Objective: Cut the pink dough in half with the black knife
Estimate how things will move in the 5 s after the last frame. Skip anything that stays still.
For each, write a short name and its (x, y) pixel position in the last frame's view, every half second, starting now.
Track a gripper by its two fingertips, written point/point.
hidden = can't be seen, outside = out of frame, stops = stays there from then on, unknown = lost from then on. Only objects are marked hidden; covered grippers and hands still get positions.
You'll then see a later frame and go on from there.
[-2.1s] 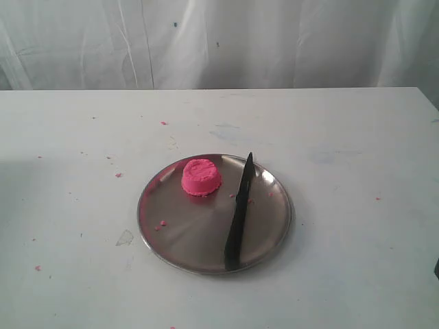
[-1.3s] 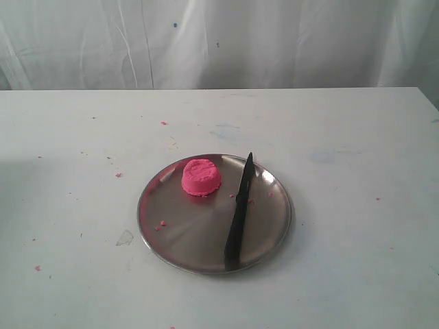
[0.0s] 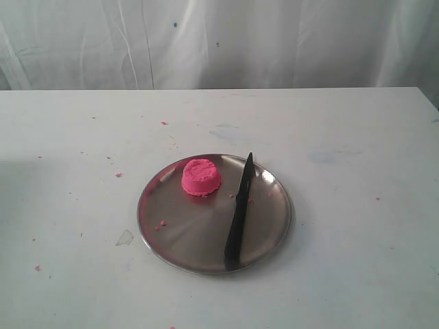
black knife: (239, 212) (239, 212) (239, 212) (239, 212) (235, 212) (231, 212) (229, 212) (240, 206) (248, 203) stops
robot's right gripper: outside (357, 145)/(361, 144) (247, 208)/(271, 213) (227, 207)/(252, 214) (223, 210)/(247, 217) (216, 210)/(236, 218) (224, 221)/(235, 224) (237, 217)/(245, 217) (271, 208)/(279, 205) (253, 204)/(278, 195) (241, 210)/(264, 203)

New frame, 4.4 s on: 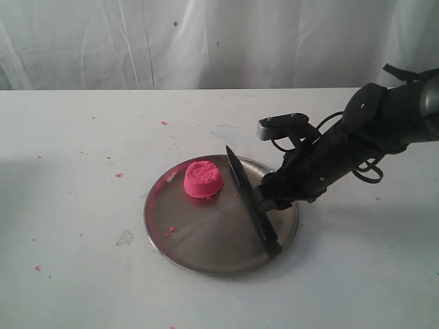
black knife: (252, 202) (250, 200) (248, 199) (248, 191) (257, 165) (263, 150) (229, 176) (181, 190) (146, 192) (132, 186) (130, 185)
robot's left gripper: outside outside outside outside outside outside (24, 258)/(36, 249) (91, 157)/(112, 133) (88, 159)/(111, 136) (103, 127)/(107, 122) (104, 126)/(108, 122)
robot's right gripper: (259, 206)/(283, 197) (241, 206)/(264, 198) (244, 210)/(256, 208) (245, 201)/(255, 200) (256, 167)/(267, 164) (261, 163)/(272, 160) (247, 189)/(258, 178) (181, 212)/(197, 202) (142, 212)/(160, 201) (136, 211)/(155, 201) (135, 211)/(154, 202)

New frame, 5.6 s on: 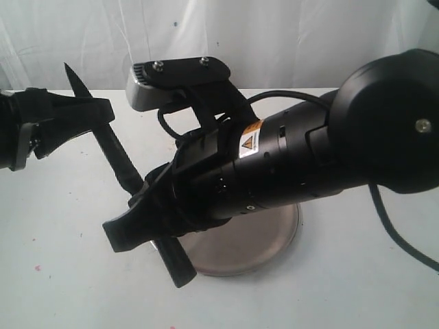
black knife: (128, 175) (107, 167) (87, 155) (77, 147) (76, 142) (77, 133) (92, 110) (133, 60) (174, 88) (199, 104) (201, 112)
robot's left gripper: (106, 115)/(110, 111) (111, 105)/(113, 103) (78, 94)/(79, 94) (74, 76)/(73, 75) (72, 68)/(71, 67) (71, 65)/(70, 65) (71, 58)/(66, 51) (70, 55)/(60, 41) (38, 110)/(58, 100) outside outside
robot's right gripper: (134, 207)/(153, 197) (157, 195)/(190, 174) (138, 256)/(161, 212) (106, 247)/(130, 199) (87, 242)/(107, 209) (95, 225)/(107, 207) (108, 189)/(120, 174) (148, 135)/(162, 125) (208, 156)/(220, 145) stops

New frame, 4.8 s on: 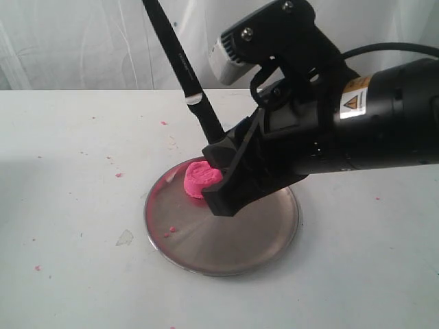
black knife: (199, 104) (205, 123) (212, 142) (220, 167) (227, 188) (223, 183) (219, 175) (216, 169) (215, 167) (222, 180) (226, 187)
robot's left gripper: outside outside outside/(3, 27) (20, 159)/(38, 156) (48, 135)/(63, 131) (70, 150)/(78, 150) outside outside outside outside (100, 115)/(109, 113)
robot's right gripper: (208, 155)/(221, 145) (204, 150)/(217, 141) (227, 197)/(238, 186) (247, 223)/(257, 211) (247, 234)/(257, 223) (241, 226)/(252, 215) (238, 221)/(249, 210) (234, 215)/(245, 205) (234, 215)/(245, 205) (235, 217)/(246, 207) (247, 224)/(257, 213)

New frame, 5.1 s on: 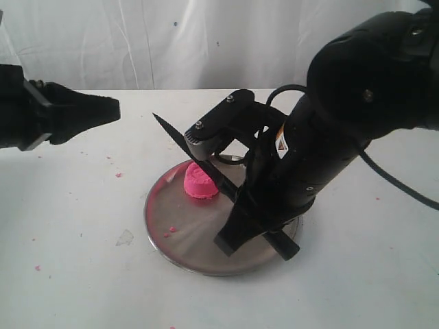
black knife: (226, 186) (219, 180) (222, 188) (224, 180) (241, 172) (254, 155) (264, 133) (266, 125) (266, 119) stops
pink dough: (203, 180) (203, 180) (203, 180) (203, 180) (203, 180) (203, 180) (203, 180) (204, 180) (204, 181) (213, 194) (219, 208)
robot's left gripper: (109, 109)/(121, 107) (159, 105)/(161, 104) (177, 135)/(178, 135) (176, 137)/(177, 137) (186, 142)/(195, 141) (167, 133)/(170, 134) (184, 141)/(185, 142) (194, 150)/(195, 151) (202, 160)/(203, 161) (207, 175)/(208, 176) (211, 186)/(211, 187)
robot's right gripper: (246, 224)/(256, 214) (240, 218)/(250, 208) (238, 215)/(248, 205) (245, 199)/(254, 189) (240, 200)/(249, 191) (275, 184)/(285, 177) (274, 158)/(285, 151) (276, 144)/(288, 138) stops

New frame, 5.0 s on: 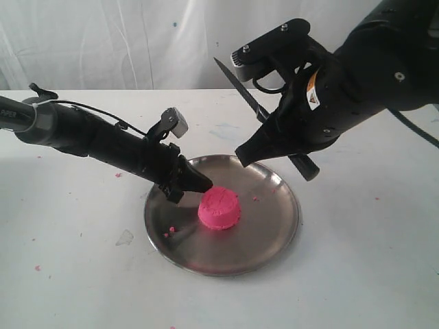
black knife: (265, 119) (259, 164) (253, 202) (252, 213) (247, 217) (244, 220) (244, 222) (243, 224) (243, 225) (242, 225) (239, 223)
robot's left gripper: (211, 186)/(211, 187) (197, 143)/(198, 144) (194, 158)/(195, 159) (200, 153)/(202, 154) (204, 154)/(205, 155) (211, 181)/(212, 182) (212, 185)/(213, 186) (212, 185)/(213, 186) (212, 186)/(213, 186) (214, 189)/(215, 190) (192, 167)/(193, 168)
robot's right gripper: (274, 145)/(286, 139) (272, 188)/(283, 181) (262, 218)/(272, 211) (264, 231)/(273, 224) (257, 237)/(266, 230) (254, 238)/(263, 231) (254, 241)/(263, 234) (255, 248)/(264, 241) (255, 249)/(263, 242) (254, 249)/(263, 242) (251, 246)/(260, 239)

